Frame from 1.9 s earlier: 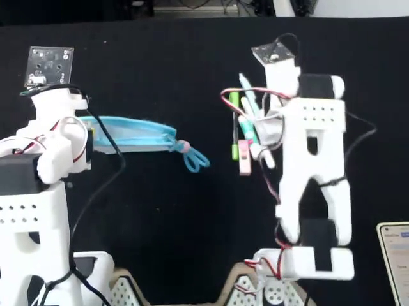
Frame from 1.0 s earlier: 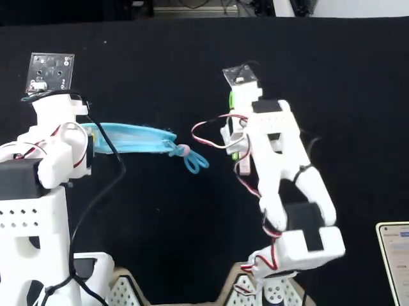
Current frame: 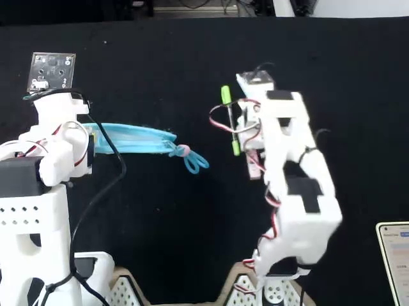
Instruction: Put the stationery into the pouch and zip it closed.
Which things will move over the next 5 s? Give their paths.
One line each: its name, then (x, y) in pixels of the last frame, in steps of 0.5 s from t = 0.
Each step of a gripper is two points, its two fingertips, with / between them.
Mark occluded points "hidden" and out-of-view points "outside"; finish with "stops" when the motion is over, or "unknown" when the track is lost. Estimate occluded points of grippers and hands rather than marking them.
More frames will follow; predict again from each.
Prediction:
blue zipper pouch: (123, 138) (124, 139) (124, 139) (126, 139) (132, 139) stops
pink eraser: (252, 162) (249, 154) (245, 146) (230, 138) (172, 129) (138, 126) (129, 136) (123, 138) stops
left gripper: (77, 137)/(81, 137) (77, 137)/(81, 137) (78, 138)/(82, 138) (80, 138)/(84, 138) (87, 137)/(91, 137) stops
right gripper: (245, 151)/(258, 148) (241, 145)/(254, 140) (237, 140)/(251, 132) (221, 134)/(236, 124) (161, 130)/(175, 116) (126, 129)/(140, 113) (132, 133)/(156, 107) (166, 132)/(192, 108) (207, 129)/(230, 114) (238, 126)/(258, 119) (238, 126)/(251, 120)

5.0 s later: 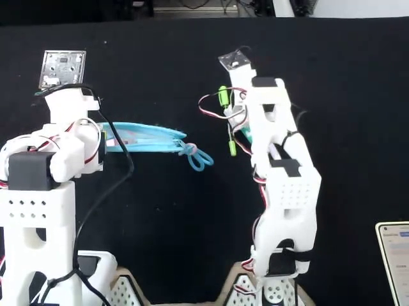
green and white glue stick: (250, 135) (259, 135) (215, 135) (171, 134) (127, 133) (146, 119) (139, 132) (135, 143) stops
green-capped black pen: (228, 120) (228, 120) (228, 120) (228, 120) (228, 120) (228, 120) (228, 120) (228, 120) (228, 120) (228, 120) (234, 133)
right gripper: (238, 126)/(251, 120) (248, 124)/(261, 119) (201, 126)/(216, 116) (155, 128)/(170, 113) (108, 130)/(124, 110) (131, 115)/(148, 99) (123, 132)/(141, 115) (138, 130)/(161, 104) (183, 123)/(207, 108) (228, 116)/(253, 112) (232, 127)/(250, 123)

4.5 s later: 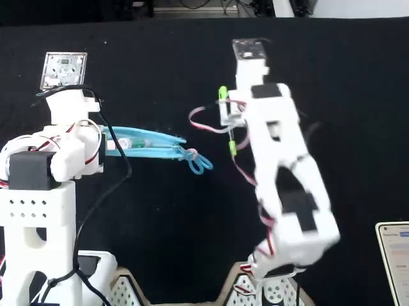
green-capped black pen: (228, 120) (234, 133) (239, 145) (246, 166) (252, 188) (253, 190) (253, 184) (210, 154) (165, 128) (150, 117) (142, 130)
right gripper: (228, 116)/(253, 112) (232, 127)/(250, 123) (236, 137)/(247, 134) (241, 153)/(250, 150) (244, 167)/(257, 162) (241, 165)/(252, 160) (238, 156)/(247, 152) (194, 128)/(210, 119) (150, 111)/(170, 97) (137, 104)/(156, 91) (148, 110)/(168, 93)

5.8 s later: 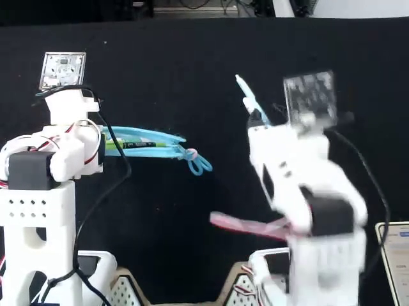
white pen: (263, 131) (263, 131) (263, 131) (260, 131) (256, 131) (250, 133) (240, 153) (204, 148) (170, 145) (143, 142) (139, 146)
right gripper: (255, 110)/(281, 105) (248, 116)/(271, 109) (242, 111)/(261, 105) (240, 108)/(255, 101) (237, 107)/(248, 102) (236, 106)/(243, 103) (218, 113)/(227, 108) (186, 131)/(200, 119) (165, 149)/(177, 132) (129, 145)/(140, 129) (158, 133)/(174, 114)

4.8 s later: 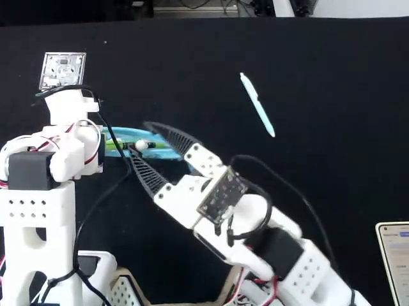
light blue pen: (258, 105) (258, 105) (258, 105) (257, 107) (257, 117) (248, 134) (246, 158) (246, 164) (244, 157) (242, 149) (195, 127)
right gripper: (128, 147)/(144, 123) (203, 112)/(217, 100) (251, 99)/(276, 94) (247, 112)/(267, 107) (250, 117)/(262, 112) (243, 132)/(252, 127) (236, 149)/(250, 142) (232, 146)/(249, 139) (228, 134)/(244, 126) (224, 121)/(239, 114) (191, 114)/(213, 102)

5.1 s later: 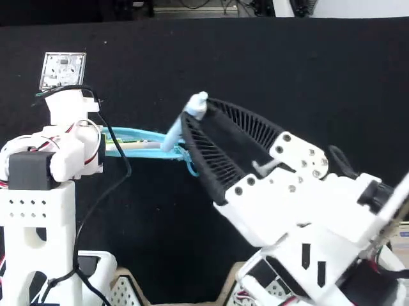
blue zipper pouch: (135, 143) (135, 143) (135, 142) (135, 143) (135, 143) (135, 147) (135, 150) (135, 151) (135, 151) (137, 146) (131, 137)
light blue pen: (183, 122) (147, 118) (152, 132) (141, 148) (139, 151) (139, 154) (139, 156) (139, 157) (139, 156) (140, 153) hidden
left gripper: (88, 140)/(92, 140) (88, 140)/(92, 140) (88, 140)/(92, 140) (88, 140)/(92, 140) (88, 140)/(92, 140) (89, 143)/(93, 143) (89, 144)/(93, 144) (89, 144)/(93, 144) (89, 144)/(93, 144) (90, 140)/(94, 140) (83, 131)/(87, 131)
right gripper: (183, 113)/(206, 99) (140, 103)/(155, 92) (141, 132)/(155, 114) (156, 140)/(167, 126) (173, 167)/(194, 147) (172, 166)/(192, 150) (180, 174)/(188, 166) (181, 174)/(186, 169) (185, 173)/(190, 167) (185, 166)/(191, 159) (174, 147)/(180, 140)

